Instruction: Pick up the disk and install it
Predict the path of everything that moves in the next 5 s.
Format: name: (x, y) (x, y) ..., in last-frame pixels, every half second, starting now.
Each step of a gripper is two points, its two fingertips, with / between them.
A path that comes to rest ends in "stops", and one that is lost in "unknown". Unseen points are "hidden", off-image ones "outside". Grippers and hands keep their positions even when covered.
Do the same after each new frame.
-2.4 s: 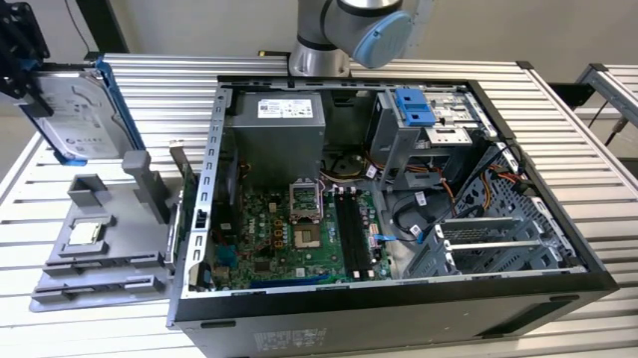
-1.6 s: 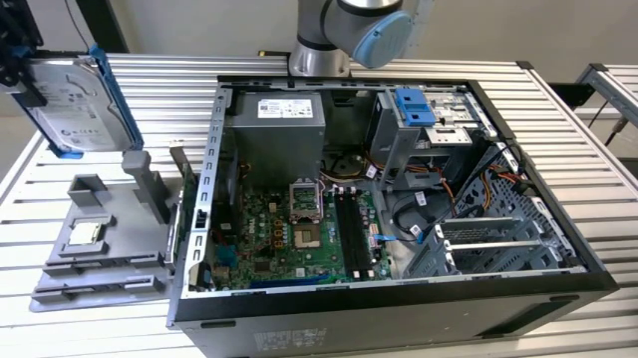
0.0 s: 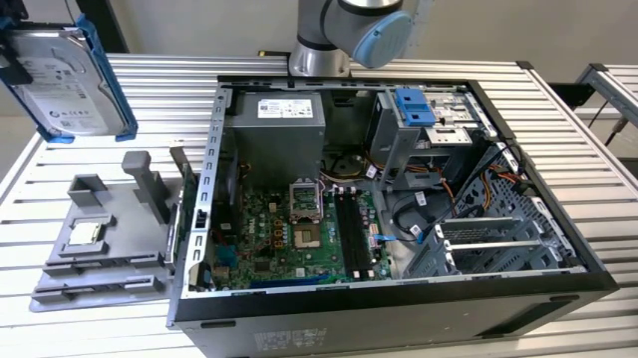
hard disk in blue caddy: (69, 84) (63, 72) (59, 64) (56, 58) (54, 53) (51, 47) (47, 42) (44, 36) stops
gripper: (22, 73)/(22, 73) (16, 64)/(16, 64) (11, 55)/(11, 55) (5, 48)/(5, 48) (0, 41)/(0, 41) outside outside outside outside stops

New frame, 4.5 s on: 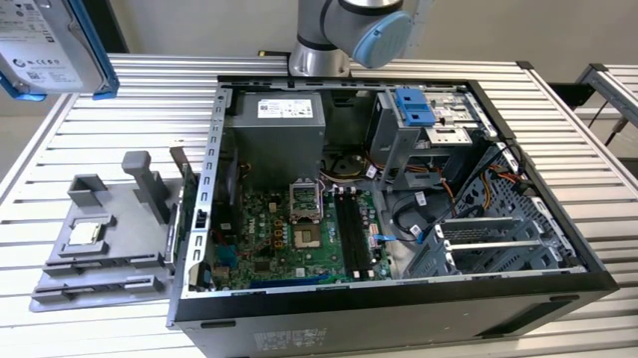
hard disk in blue caddy: (41, 32) (41, 32) (44, 32) (51, 32) (59, 32) (67, 32) (77, 32) (86, 32) (96, 32) (104, 32) (114, 32)
gripper: outside outside outside outside outside (9, 12)/(9, 12) (20, 13)/(20, 13) (32, 13)/(32, 13) (42, 13)/(42, 13) (53, 14)/(53, 14) (65, 14)/(65, 14)

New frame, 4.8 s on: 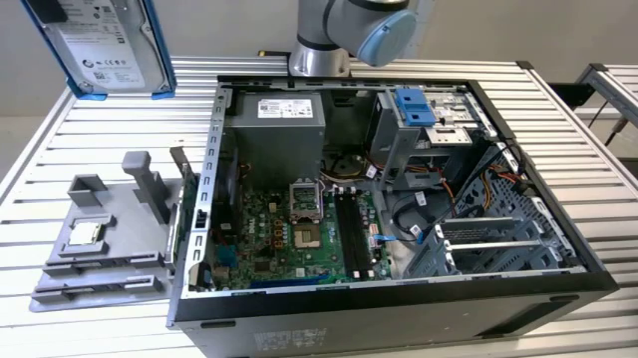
hard disk in blue caddy: (110, 32) (122, 32) (129, 32) (135, 32) (141, 32) (146, 32) (151, 32) (158, 32) (168, 32) (178, 32) (188, 32)
gripper: (60, 14)/(60, 14) (72, 14)/(72, 14) (80, 14)/(80, 14) (87, 15)/(87, 15) (91, 15)/(91, 15) (95, 15)/(95, 15) (102, 15)/(102, 15) (111, 15)/(111, 15) (120, 15)/(120, 15) (131, 16)/(131, 16) (143, 16)/(143, 16)

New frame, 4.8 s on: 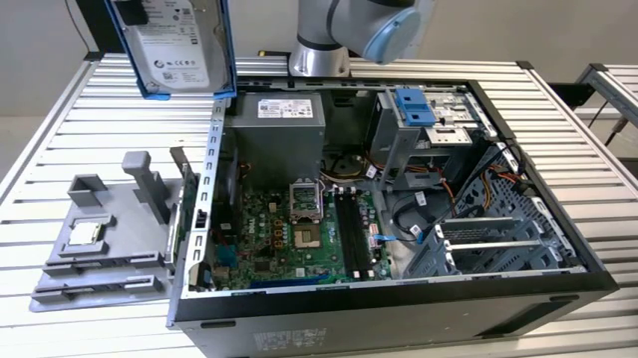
hard disk in blue caddy: (183, 32) (195, 32) (209, 32) (221, 32) (232, 32) (246, 32) (261, 32) (274, 32) (287, 32) (299, 32) (313, 32)
gripper: (138, 16)/(138, 16) (150, 16)/(150, 16) (163, 16)/(163, 16) (177, 17)/(177, 17) (191, 17)/(191, 17) (205, 17)/(205, 17) (219, 18)/(219, 18) (233, 18)/(233, 18) (247, 18)/(247, 18) (262, 19)/(262, 19) (277, 19)/(277, 19)

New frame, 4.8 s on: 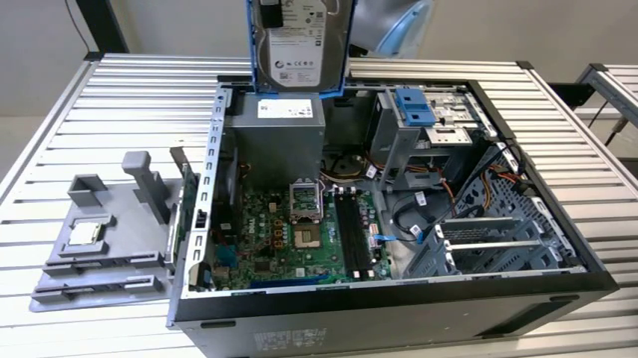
hard disk in blue caddy: (307, 32) (321, 32) (336, 32) (350, 32) (363, 32) (377, 32) (391, 32) (406, 32) (422, 32) (427, 32) (433, 33)
gripper: (271, 19)/(271, 19) (286, 19)/(286, 19) (302, 20)/(302, 20) (317, 20)/(317, 20) (333, 20)/(333, 20) (348, 21)/(348, 21) (363, 21)/(363, 21) (377, 22)/(377, 22) (391, 22)/(391, 22) (401, 22)/(401, 22) (407, 23)/(407, 23)

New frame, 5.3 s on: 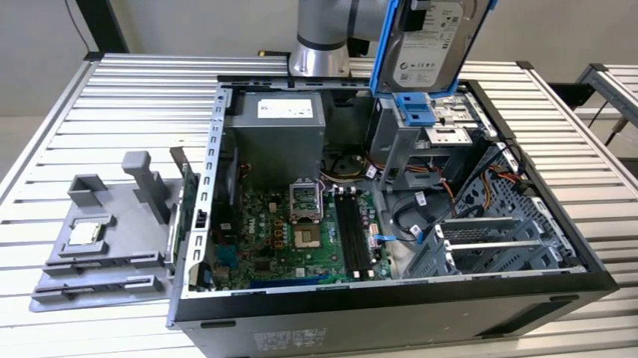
hard disk in blue caddy: (437, 33) (438, 35) (440, 37) (442, 39) (446, 44) (452, 51) (457, 56) (462, 61) (467, 66) (472, 70) (476, 73)
gripper: (407, 23)/(407, 23) (407, 23)/(407, 23) (409, 24)/(409, 24) (413, 27)/(413, 27) (417, 32)/(417, 32) (422, 38)/(422, 38) (427, 43)/(427, 43) (432, 48)/(432, 48) (437, 54)/(437, 54) (441, 58)/(441, 58) (445, 62)/(445, 62)

